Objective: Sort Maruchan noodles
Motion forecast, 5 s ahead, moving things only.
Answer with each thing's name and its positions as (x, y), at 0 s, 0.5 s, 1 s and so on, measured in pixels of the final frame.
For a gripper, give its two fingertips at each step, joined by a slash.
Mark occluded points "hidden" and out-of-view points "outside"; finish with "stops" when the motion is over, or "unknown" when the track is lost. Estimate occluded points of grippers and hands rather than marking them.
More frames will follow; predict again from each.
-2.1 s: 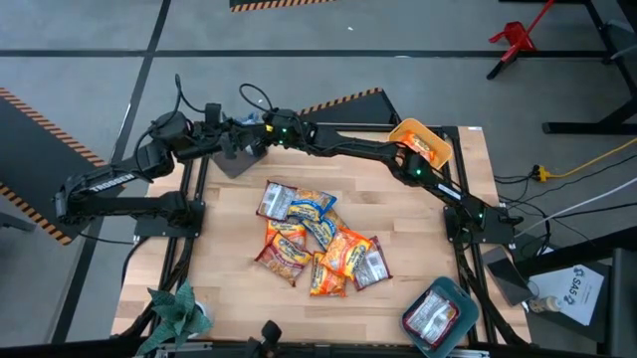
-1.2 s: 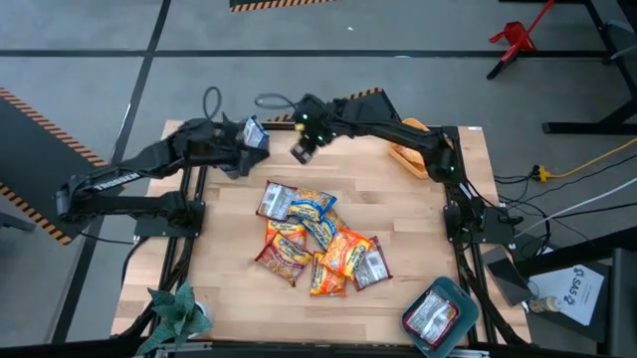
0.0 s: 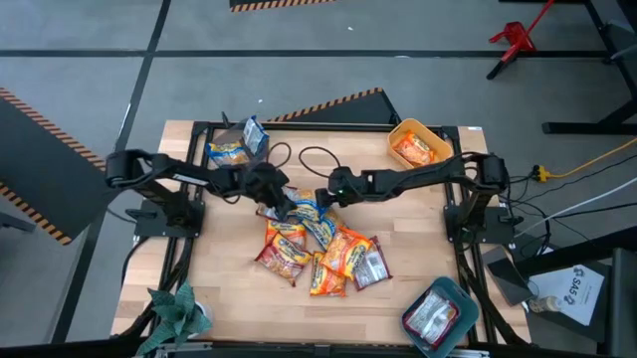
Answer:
blue noodle packet: (311, 205) (308, 204) (304, 201) (287, 164) (266, 138) (252, 134) (249, 136) stops
robot's left gripper: (296, 206)/(298, 208) (298, 209)/(300, 212) (303, 207)/(305, 209) (294, 163)/(293, 164) (266, 136)/(266, 137) (264, 137)/(264, 138) (264, 138)/(264, 139) (265, 140)/(265, 141) (243, 162)/(247, 164) (236, 167)/(240, 174) (229, 160)/(231, 168)
robot's right gripper: (316, 200)/(332, 199) (309, 201)/(320, 201) (314, 200)/(317, 199) (295, 162)/(297, 162) (265, 131)/(267, 129) (265, 127)/(267, 125) (260, 129)/(264, 123) (258, 128)/(265, 118) (275, 124)/(281, 113) (280, 144)/(285, 133) (287, 153)/(291, 142)

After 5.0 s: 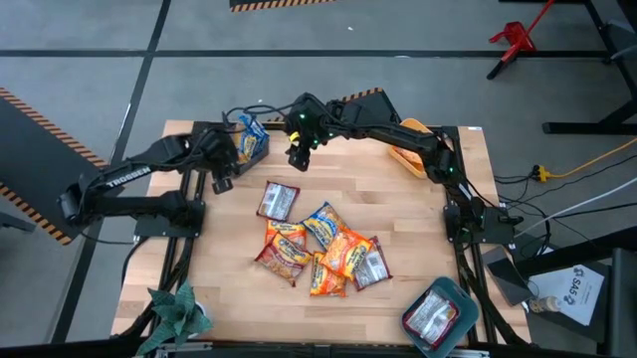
robot's left gripper: (229, 160)/(231, 168) (228, 161)/(230, 170) (229, 165)/(229, 173) (229, 167)/(229, 168) (229, 155)/(229, 155) (209, 125)/(212, 127) (206, 134)/(209, 136) (232, 155)/(233, 157) (272, 176)/(272, 178) (302, 212)/(302, 212) (311, 228)/(311, 228)
robot's right gripper: (287, 153)/(291, 142) (289, 154)/(293, 143) (292, 156)/(296, 145) (294, 157)/(298, 146) (283, 157)/(286, 146) (238, 164)/(242, 147) (237, 167)/(243, 152) (306, 179)/(311, 165) (349, 184)/(358, 171) (338, 207)/(348, 198) (340, 215)/(349, 208)

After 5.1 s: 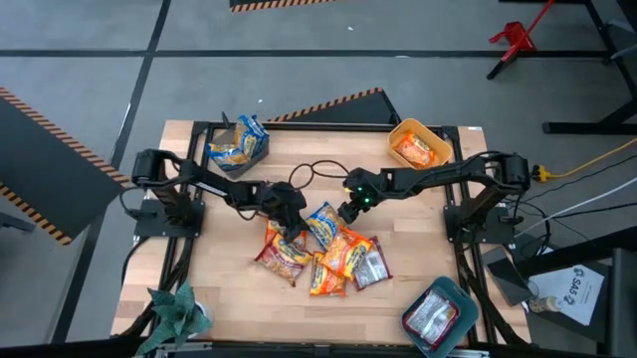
blue noodle packet: (326, 226) (326, 226) (323, 227) (320, 228) (307, 217) (276, 191) (245, 161) (236, 143) (237, 145) stops
robot's left gripper: (310, 229)/(310, 229) (309, 226)/(309, 227) (308, 225)/(308, 225) (308, 224)/(308, 224) (300, 206)/(300, 206) (274, 168)/(274, 168) (242, 141)/(242, 141) (228, 131)/(228, 131) (228, 131)/(228, 131) (229, 134)/(229, 134) (231, 139)/(231, 139)
robot's right gripper: (338, 215)/(347, 207) (332, 221)/(340, 213) (332, 226)/(340, 218) (329, 225)/(333, 222) (318, 215)/(318, 215) (285, 180)/(285, 180) (250, 154)/(250, 154) (247, 131)/(247, 131) (247, 132)/(248, 132) (240, 142)/(247, 135) (265, 154)/(268, 151)

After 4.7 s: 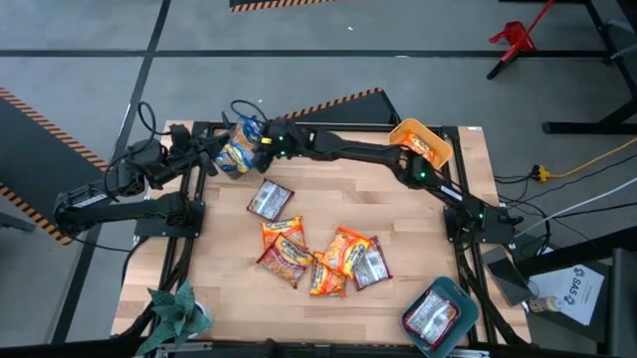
robot's left gripper: (230, 136)/(230, 136) (231, 141)/(231, 141) (231, 142)/(231, 142) (249, 165)/(250, 165) (267, 164)/(270, 170) (251, 160)/(254, 165) (242, 154)/(246, 159) (240, 136)/(244, 140) (264, 154)/(267, 158) (290, 173)/(292, 178) (312, 207)/(312, 213)
robot's right gripper: (253, 149)/(260, 142) (266, 161)/(266, 161) (249, 136)/(250, 135) (261, 131)/(262, 131) (293, 99)/(298, 92) (299, 104)/(305, 97) (303, 110)/(308, 103) (305, 116)/(309, 109) (333, 136)/(337, 129) (381, 149)/(387, 144) (363, 235)/(363, 227)

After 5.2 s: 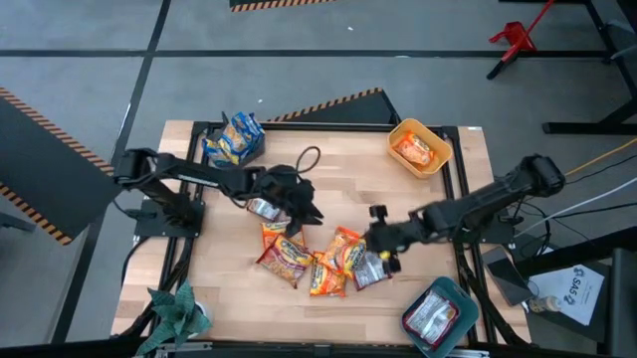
orange noodle packet: (345, 252) (344, 252) (344, 252) (341, 252) (338, 248) (341, 238) (344, 228) (365, 186) (389, 158) (407, 154) (419, 152)
robot's left gripper: (323, 218)/(322, 224) (331, 232)/(330, 238) (332, 235)/(331, 240) (332, 234)/(331, 239) (332, 234)/(331, 240) (332, 235)/(330, 240) (333, 220)/(332, 224) (326, 180)/(326, 185) (320, 173)/(321, 178) stops
robot's right gripper: (364, 249)/(362, 240) (363, 261)/(360, 252) (364, 266)/(360, 258) (361, 266)/(354, 251) (351, 259)/(347, 245) (349, 251)/(349, 249) (351, 244)/(351, 244) (365, 193)/(365, 193) (404, 154)/(404, 154) (415, 148)/(416, 148) (416, 150)/(417, 150)

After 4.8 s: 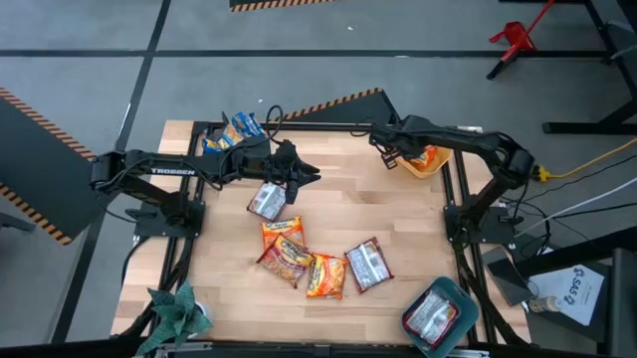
robot's right gripper: (414, 150)/(415, 150) (408, 150)/(414, 147) (400, 150)/(408, 146) (405, 150)/(413, 146) (406, 148)/(413, 144) (402, 147)/(406, 145) (401, 163)/(402, 163) (415, 166)/(415, 166) (422, 163)/(422, 163) (425, 162)/(425, 162) (418, 159)/(418, 159)

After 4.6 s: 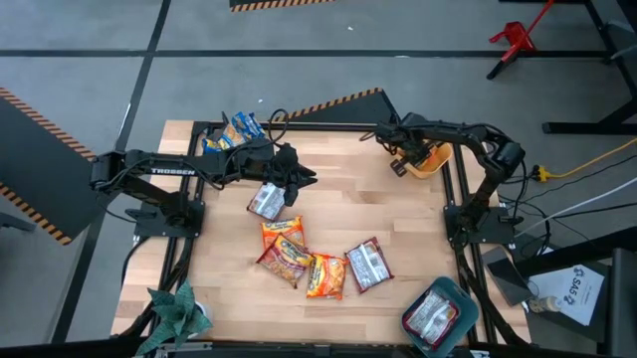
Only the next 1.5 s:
robot's left gripper: (316, 175)/(317, 180) (316, 175)/(317, 180) (316, 174)/(317, 180) (286, 199)/(287, 205)
robot's right gripper: (423, 161)/(423, 161) (418, 159)/(418, 159) (412, 152)/(413, 151) (363, 164)/(370, 159)

